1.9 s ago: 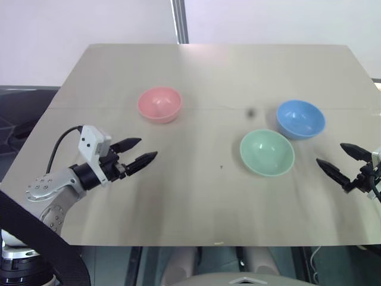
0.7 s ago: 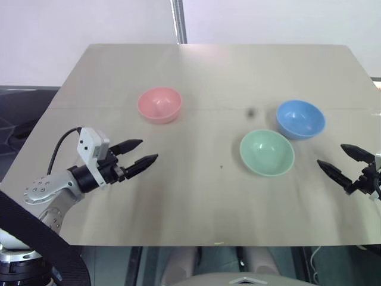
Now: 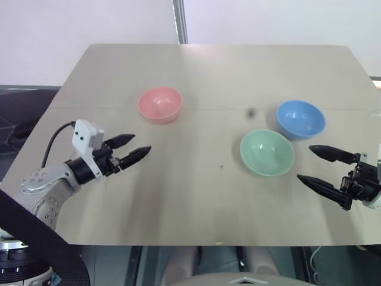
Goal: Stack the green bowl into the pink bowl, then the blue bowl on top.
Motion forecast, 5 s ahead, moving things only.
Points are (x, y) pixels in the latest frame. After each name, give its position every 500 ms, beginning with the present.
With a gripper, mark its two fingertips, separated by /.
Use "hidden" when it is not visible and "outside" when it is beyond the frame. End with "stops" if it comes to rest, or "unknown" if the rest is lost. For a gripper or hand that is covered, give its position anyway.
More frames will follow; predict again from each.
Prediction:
pink bowl: (160, 105) (160, 105) (160, 105) (164, 108) (197, 133) (215, 157) (213, 167) stops
left gripper: (135, 135)/(151, 147) (142, 112)/(153, 132) (160, 112)/(166, 132) (171, 120)/(173, 128) (196, 152)/(197, 157) (210, 176)/(207, 185) (203, 165)/(195, 181) (171, 119)/(172, 130) (149, 123)/(151, 134) (138, 138)/(138, 152) (137, 138)/(137, 153)
right gripper: (308, 147)/(297, 175) (305, 145)/(294, 174) (307, 145)/(294, 173) (311, 145)/(297, 172) (313, 144)/(298, 171) (314, 143)/(299, 169) (313, 141)/(298, 168) (312, 141)/(297, 168) (306, 149)/(291, 174) (287, 160)/(282, 189) (276, 160)/(276, 178)

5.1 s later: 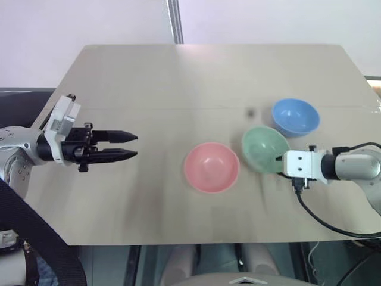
green bowl: (266, 150) (270, 135) (227, 161) (213, 167) stops
blue bowl: (296, 118) (304, 113) (307, 114) (307, 114) (307, 114) (305, 112) (304, 112) (305, 111) (294, 118) (253, 138) (213, 159)
left gripper: (138, 138)/(138, 153) (138, 138)/(138, 153) (143, 135)/(142, 150) (145, 135)/(143, 150) (142, 140)/(141, 155) (142, 138)/(141, 153) (138, 121)/(138, 135) (134, 105)/(133, 120) (135, 107)/(134, 122) (138, 108)/(137, 122) (142, 108)/(141, 123)
right gripper: (276, 159)/(276, 172) (273, 155)/(270, 161) (240, 184)/(245, 189) (237, 167)/(246, 184) (269, 119)/(266, 138) (310, 96)/(298, 109) (306, 117)/(298, 129) (302, 123)/(296, 133) (288, 132)/(287, 139) (257, 148)/(262, 161) (226, 163)/(237, 184)

